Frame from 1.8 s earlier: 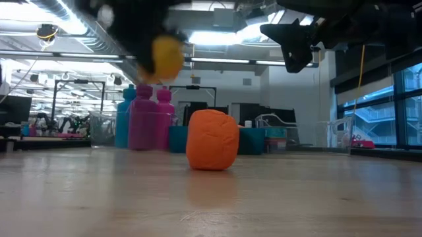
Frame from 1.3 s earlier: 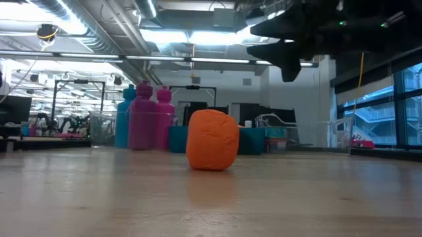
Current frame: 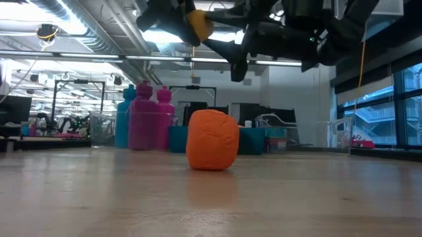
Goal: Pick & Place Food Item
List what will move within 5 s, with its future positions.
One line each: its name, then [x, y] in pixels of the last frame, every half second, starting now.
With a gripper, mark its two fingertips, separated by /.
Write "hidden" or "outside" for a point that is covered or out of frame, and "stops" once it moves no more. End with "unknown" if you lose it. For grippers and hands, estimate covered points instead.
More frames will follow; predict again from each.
yellow lemon: [196, 25] [196, 26] [205, 23] [204, 25] [204, 28] [204, 28] [204, 29] [206, 32] [211, 36] [220, 40] [223, 53]
robot's left gripper: [204, 35]/[201, 44] [204, 36]/[201, 44] [211, 33]/[209, 40] [210, 33]/[208, 41] [211, 33]/[208, 41] [212, 31]/[208, 40] [211, 6]/[205, 17] outside outside outside [146, 47]/[142, 33]
robot's right gripper: [204, 14]/[200, 37] [203, 15]/[199, 38] [202, 2]/[195, 39] [191, 3]/[186, 40] [190, 9]/[187, 39] [190, 9]/[187, 38] [191, 11]/[187, 40] [191, 15]/[187, 42] [194, 22]/[191, 46] [209, 32]/[210, 51] [216, 41]/[222, 50]

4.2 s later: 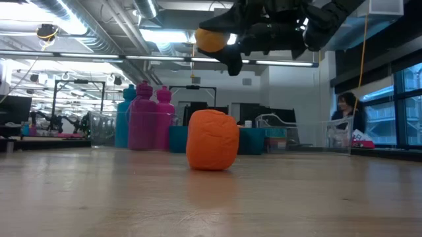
yellow lemon: [212, 38] [225, 42] [221, 62] [215, 83] [212, 103] [209, 108] hidden hidden hidden hidden hidden
robot's left gripper: outside [147, 19]/[139, 4] [146, 49]/[142, 36] [146, 47]/[142, 34] [145, 52]/[142, 40] stops
robot's right gripper: [199, 26]/[197, 48] [210, 37]/[213, 53] [216, 48]/[223, 56] [200, 91]/[206, 97] [202, 108]/[209, 112] [202, 112]/[208, 116] [197, 121]/[203, 124] [199, 128]/[204, 127] [199, 128]/[205, 127] [198, 128]/[205, 127] [196, 123]/[203, 123]

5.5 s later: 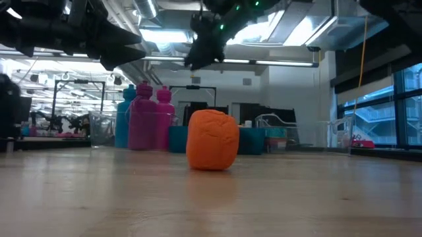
blue tuna can: hidden hidden hidden hidden hidden hidden hidden hidden hidden [417, 166] [382, 163]
robot's left gripper: [145, 54]/[142, 41] [145, 56]/[141, 44] [151, 58]/[144, 46] [178, 47]/[169, 35] [188, 53]/[182, 37] [192, 27]/[181, 3] [193, 21]/outside [197, 22]/outside stops
robot's right gripper: [185, 66]/[191, 71] [215, 67]/[219, 71] [252, 72]/[254, 80] [294, 44]/[284, 67] [374, 56]/[357, 77] outside outside outside outside outside/[412, 149] [365, 129]/[356, 124]

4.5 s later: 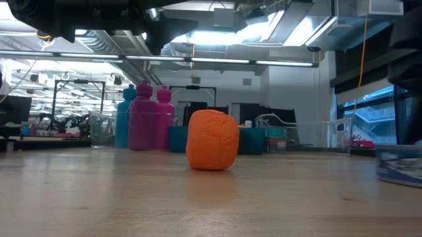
blue tuna can: [417, 166] [382, 163] stops
robot's right gripper: outside/[412, 149] [365, 129]/[356, 124] [367, 79]/[358, 86] [371, 108]/[357, 115] [363, 110]/[351, 124] [349, 111]/[341, 126] [346, 127]/[337, 140] [356, 148]/[345, 159] [356, 149]/[345, 160] [355, 153]/[350, 158] [356, 156]/[356, 156]

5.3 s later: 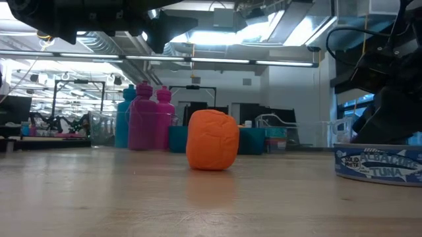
blue tuna can: [385, 165] [378, 152] [370, 139] [356, 123] [326, 109] [307, 107] [300, 101] [292, 102] [283, 105] [277, 111] [274, 119]
robot's right gripper: [358, 156]/[358, 156] [352, 149]/[352, 149] [340, 129]/[340, 129] [331, 116]/[331, 116] [310, 98]/[310, 98] [297, 100]/[297, 100] [295, 90]/[295, 90] [294, 83]/[294, 83] [284, 91]/[284, 91] [278, 110]/[278, 110] [275, 114]/[275, 114]

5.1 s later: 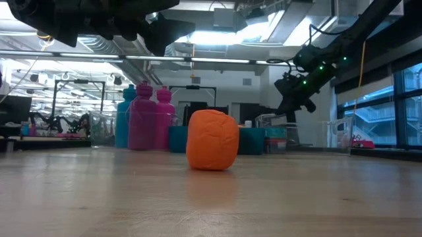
robot's left gripper: [194, 24]/outside [194, 24]/outside [194, 24]/outside [195, 26]/[181, 3] [196, 39]/[192, 25] [186, 45]/[185, 34] [172, 40]/[169, 26] [173, 47]/[167, 28] [157, 92]/[144, 65] [147, 99]/[120, 56] [166, 111]/[142, 71]
robot's right gripper: [275, 114]/[275, 114] [275, 114]/[277, 115] [273, 112]/[279, 115] [272, 107]/[279, 111] [272, 95]/[278, 99] [267, 68]/[271, 74] [267, 66]/[266, 77] [260, 64]/[259, 78] [254, 89]/[251, 107] [232, 100]/[231, 117] [232, 115]/[235, 132]

